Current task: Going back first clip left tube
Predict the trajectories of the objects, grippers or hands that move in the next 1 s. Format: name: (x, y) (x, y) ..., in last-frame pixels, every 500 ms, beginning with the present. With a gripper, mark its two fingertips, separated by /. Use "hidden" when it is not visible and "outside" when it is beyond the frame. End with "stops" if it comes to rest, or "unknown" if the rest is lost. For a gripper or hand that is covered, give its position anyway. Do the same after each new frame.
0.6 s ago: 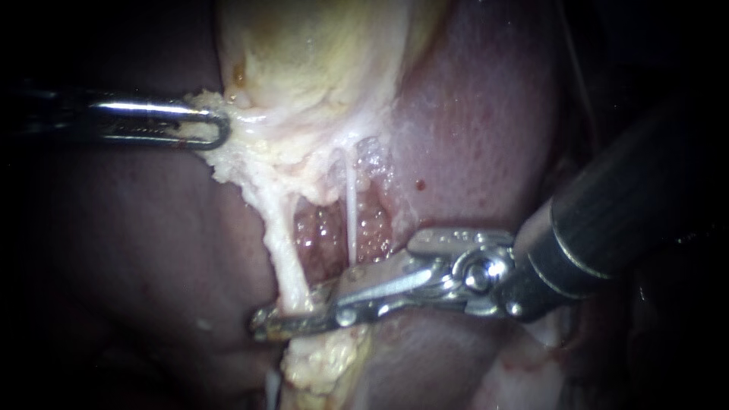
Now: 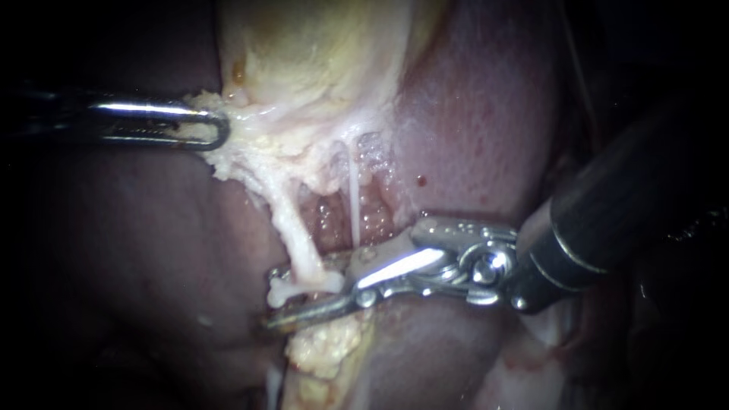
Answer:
right gripper: (271, 274)/(263, 326) (309, 233)/(300, 295) (386, 219)/(386, 286)

